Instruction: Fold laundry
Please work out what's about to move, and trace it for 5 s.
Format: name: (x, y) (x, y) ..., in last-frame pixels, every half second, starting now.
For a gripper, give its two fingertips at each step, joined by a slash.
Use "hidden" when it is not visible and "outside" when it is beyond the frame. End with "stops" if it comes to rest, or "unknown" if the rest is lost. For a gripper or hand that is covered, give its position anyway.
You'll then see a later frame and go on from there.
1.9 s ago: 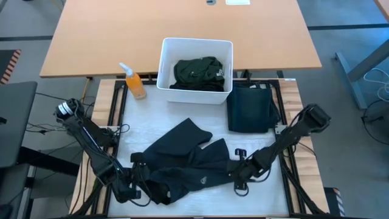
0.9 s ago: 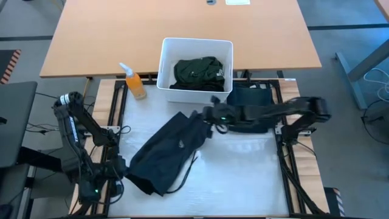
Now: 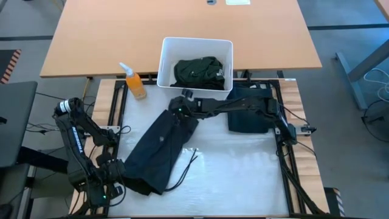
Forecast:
dark navy drawstring shorts: (160, 153) (159, 153) (170, 153) (179, 154) (182, 155) (175, 163) (172, 165) (171, 165) (170, 165) (170, 165) (173, 162)
left gripper: (123, 172)/(123, 174) (122, 172)/(122, 174) (123, 169)/(122, 176) (135, 168)/(133, 176) (159, 170)/(155, 177) (162, 176)/(160, 181) (166, 176)/(163, 181) (170, 176)/(168, 181) (172, 175)/(169, 179) (168, 164)/(165, 169) (163, 153)/(160, 158)
right gripper: (171, 109)/(173, 114) (178, 141)/(179, 148) (190, 143)/(191, 147) (202, 146)/(202, 150) (210, 147)/(210, 155) (201, 134)/(201, 140) (196, 150)/(197, 157) (188, 170)/(190, 178) (182, 174)/(184, 181) (184, 178)/(186, 182) (193, 178)/(194, 181)

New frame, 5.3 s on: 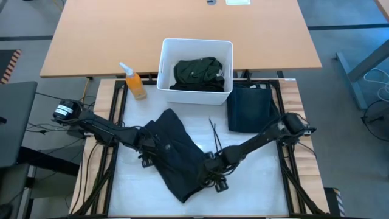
dark navy drawstring shorts: (177, 156) (175, 154) (174, 155) (171, 157) (167, 159) (169, 158) (171, 156) (170, 157) (174, 154) (189, 145) (193, 143)
left gripper: (159, 151)/(157, 154) (160, 151)/(158, 154) (159, 154)/(157, 157) (153, 150)/(151, 153) (146, 144)/(145, 147) (150, 141)/(148, 144) (154, 137)/(152, 140) (153, 135)/(152, 138) (151, 132)/(150, 137) (151, 125)/(150, 134) (167, 148)/(163, 156)
right gripper: (202, 172)/(204, 175) (196, 171)/(198, 177) (184, 176)/(186, 181) (191, 171)/(192, 175) (202, 164)/(202, 167) (202, 167)/(203, 171) (203, 171)/(204, 175) (198, 175)/(199, 179) (200, 169)/(202, 172) (220, 147)/(221, 150) (229, 135)/(230, 141)

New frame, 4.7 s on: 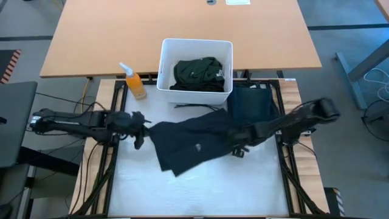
dark navy drawstring shorts: (194, 141) (193, 143) (192, 144) (192, 145) (192, 144) (192, 145) (192, 145) (192, 146) (191, 147) (190, 149) (190, 151)
left gripper: (151, 122)/(150, 133) (172, 155)/(168, 163) (180, 168)/(176, 173) (177, 169)/(174, 172) (167, 166)/(165, 169) (162, 166)/(160, 168) (163, 162)/(162, 164) (165, 163)/(163, 165) (165, 164)/(163, 167) (162, 166)/(160, 169) (163, 173)/(161, 175)
right gripper: (227, 138)/(229, 141) (230, 137)/(230, 143) (229, 142)/(230, 149) (225, 150)/(226, 155) (225, 152)/(226, 155) (227, 150)/(227, 154) (212, 159)/(213, 166) (185, 167)/(186, 173) (174, 172)/(175, 176) (177, 173)/(179, 177) (178, 170)/(179, 177)

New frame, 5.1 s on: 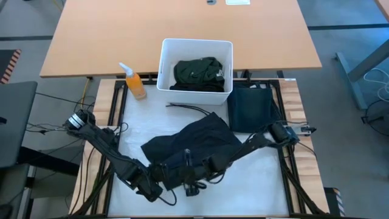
dark navy drawstring shorts: (190, 151) (185, 154) (179, 156) (176, 157) (175, 158) (178, 160) (182, 163) (185, 164) (186, 160) (188, 156) (187, 155)
left gripper: (163, 174)/(161, 176) (167, 182)/(164, 185) (152, 178)/(149, 180) (146, 170)/(143, 173) (150, 165)/(145, 170) (155, 165)/(151, 170) (160, 166)/(157, 170) (166, 164)/(164, 167) (174, 157)/(172, 160) (182, 150)/(181, 153) (174, 148)/(173, 151)
right gripper: (178, 170)/(179, 176) (210, 148)/(211, 155) (217, 142)/(219, 148) (215, 143)/(217, 147) (216, 144)/(217, 147) (216, 145)/(218, 148) (216, 145)/(218, 148) (214, 143)/(216, 146) (210, 138)/(212, 141) (207, 133)/(208, 136) (204, 129)/(206, 132)

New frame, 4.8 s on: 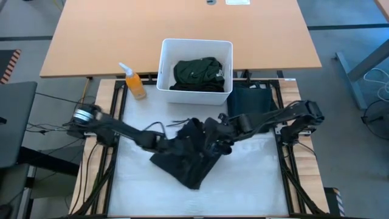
dark navy drawstring shorts: (188, 153) (184, 157) (184, 153) (185, 150) (180, 148) (176, 147) (182, 149) (197, 153) (190, 153) (182, 153) (175, 156)
left gripper: (187, 146)/(186, 149) (162, 148)/(160, 151) (173, 140)/(172, 143) (185, 132)/(184, 135) (173, 133)/(172, 136) (160, 133)/(160, 136) (171, 146)/(170, 149) (188, 150)/(187, 153) (178, 149)/(177, 152) (168, 148)/(167, 151) (157, 142)/(155, 148)
right gripper: (204, 130)/(206, 133) (202, 127)/(204, 130) (198, 127)/(200, 130) (196, 129)/(198, 132) (194, 127)/(195, 130) (191, 125)/(193, 128) (190, 127)/(192, 130) (193, 131)/(195, 134) (190, 134)/(192, 137) (186, 138)/(188, 141) (176, 151)/(177, 155)

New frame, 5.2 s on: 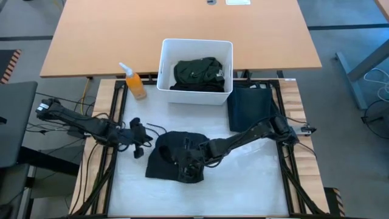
dark navy drawstring shorts: (176, 157) (176, 159) (176, 159) (176, 160) (176, 160) (176, 160) (176, 160) (181, 163) (202, 150) (227, 132) (247, 118)
left gripper: (152, 137)/(150, 145) (161, 148)/(158, 155) (162, 154)/(159, 161) (162, 161)/(159, 167) (162, 162)/(159, 168) (155, 155)/(153, 163) (155, 155)/(153, 162) (166, 159)/(164, 162) (189, 146)/(188, 149) (215, 129)/(214, 133) (235, 116)/(235, 119)
right gripper: (173, 155)/(175, 159) (186, 153)/(188, 160) (192, 149)/(194, 157) (198, 146)/(200, 154) (202, 145)/(204, 152) (202, 147)/(204, 155) (199, 152)/(200, 158) (197, 156)/(198, 159) (216, 144)/(217, 147) (239, 129)/(240, 132) (258, 117)/(259, 120)

